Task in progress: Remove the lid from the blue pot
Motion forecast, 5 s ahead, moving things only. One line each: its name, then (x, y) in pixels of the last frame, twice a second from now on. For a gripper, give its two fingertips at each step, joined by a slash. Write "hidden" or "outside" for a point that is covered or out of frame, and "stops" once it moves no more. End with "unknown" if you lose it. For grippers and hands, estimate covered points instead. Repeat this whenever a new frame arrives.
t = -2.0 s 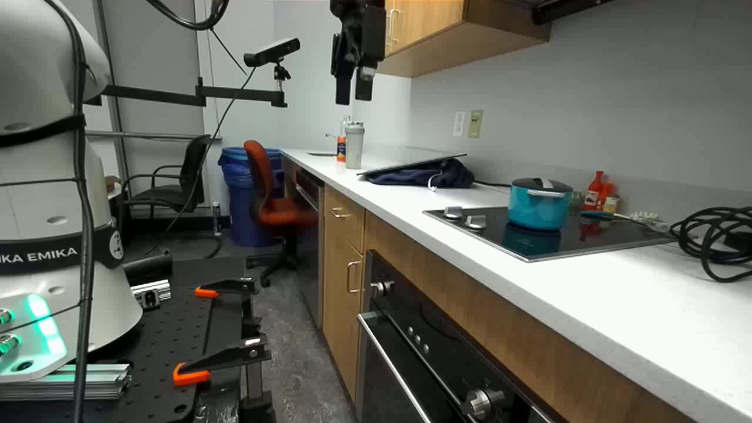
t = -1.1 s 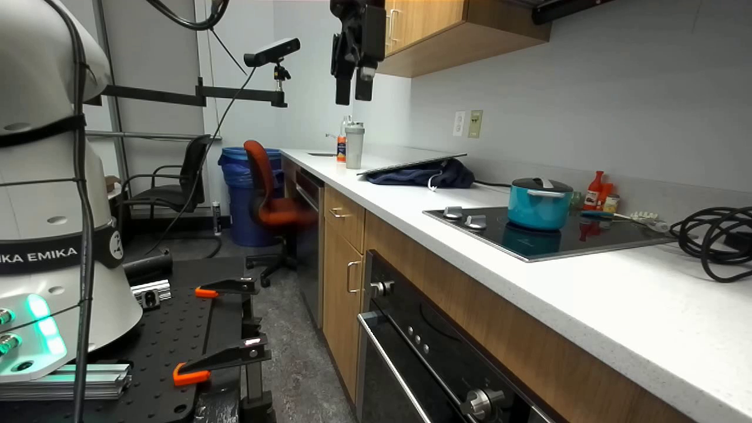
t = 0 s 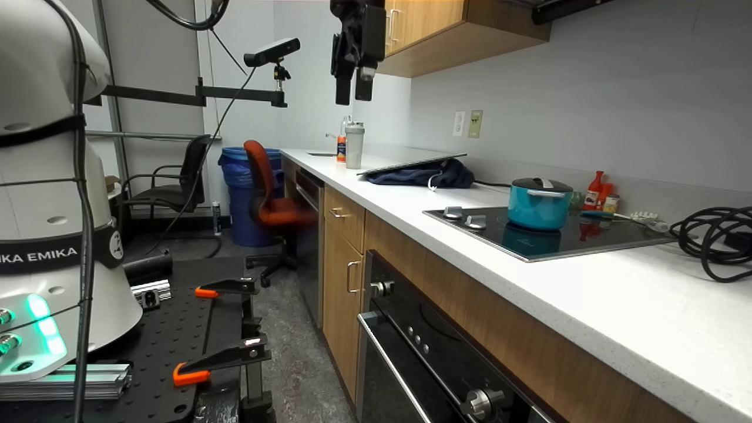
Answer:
gripper: (364, 100)/(344, 105) (364, 100)/(344, 105) (368, 112)/(348, 115) (387, 125)/(365, 126) (417, 123)/(391, 124) (460, 107)/(427, 112) (503, 96)/(459, 103) (532, 101)/(481, 109) stops

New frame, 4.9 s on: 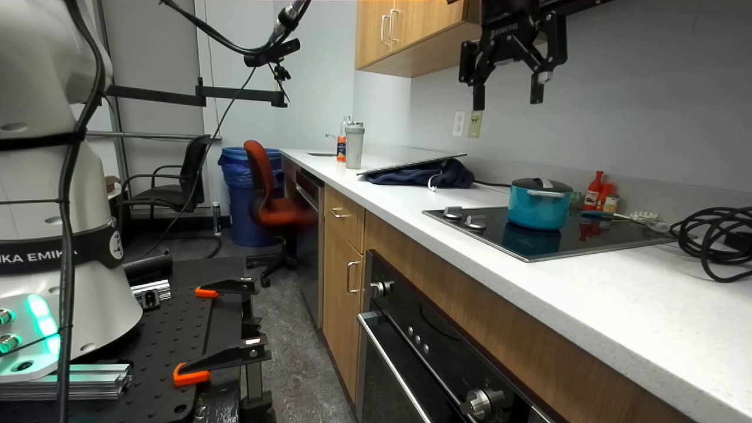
gripper: (536, 104)/(482, 111) (535, 104)/(482, 111) (543, 113)/(487, 119) (539, 142)/(482, 143) (543, 160)/(486, 161) (541, 169)/(489, 170) (553, 162)/(502, 166) (561, 160)/(511, 165) (566, 167)/(516, 172) (567, 172)/(519, 176) (564, 175)/(519, 178)

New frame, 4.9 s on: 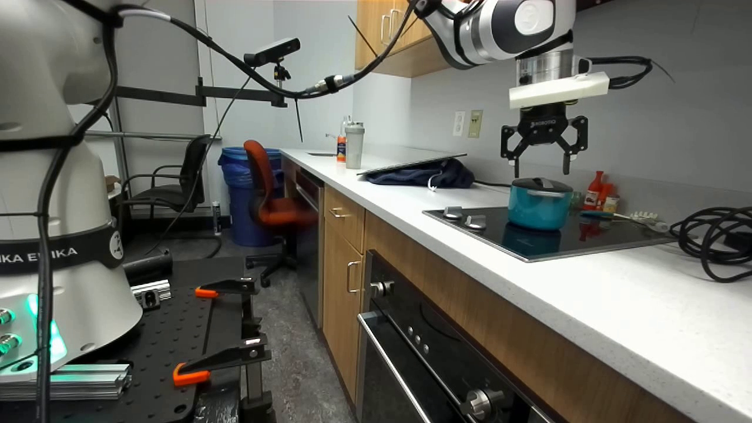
gripper: (565, 173)/(519, 177) (563, 180)/(520, 182) (555, 184)/(530, 186) (549, 183)/(542, 184) (549, 182)/(542, 183) (548, 179)/(540, 180) (548, 175)/(540, 175) (546, 169)/(539, 169) (543, 165)/(535, 165) (535, 175)/(527, 175) (538, 180)/(529, 180)

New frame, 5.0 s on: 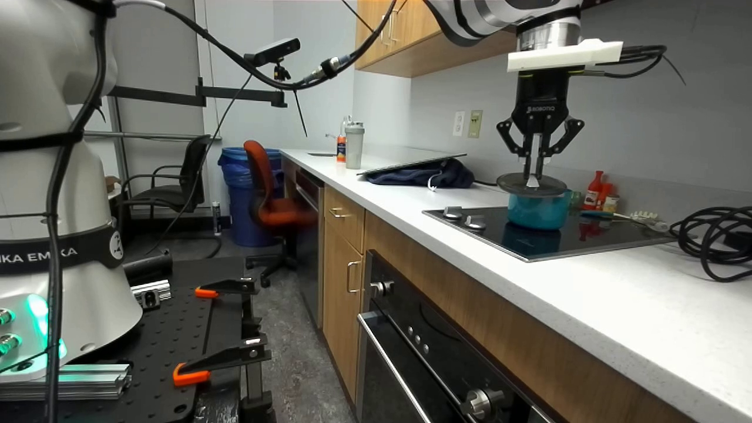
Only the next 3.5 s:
dark round pot lid: (532, 184) (550, 196) (594, 204) (654, 247) (677, 291) stops
gripper: (538, 180)/(529, 180) (553, 190)/(543, 190) (590, 197)/(579, 197) (683, 210)/(667, 210) outside/(705, 210) outside/(712, 195) stops

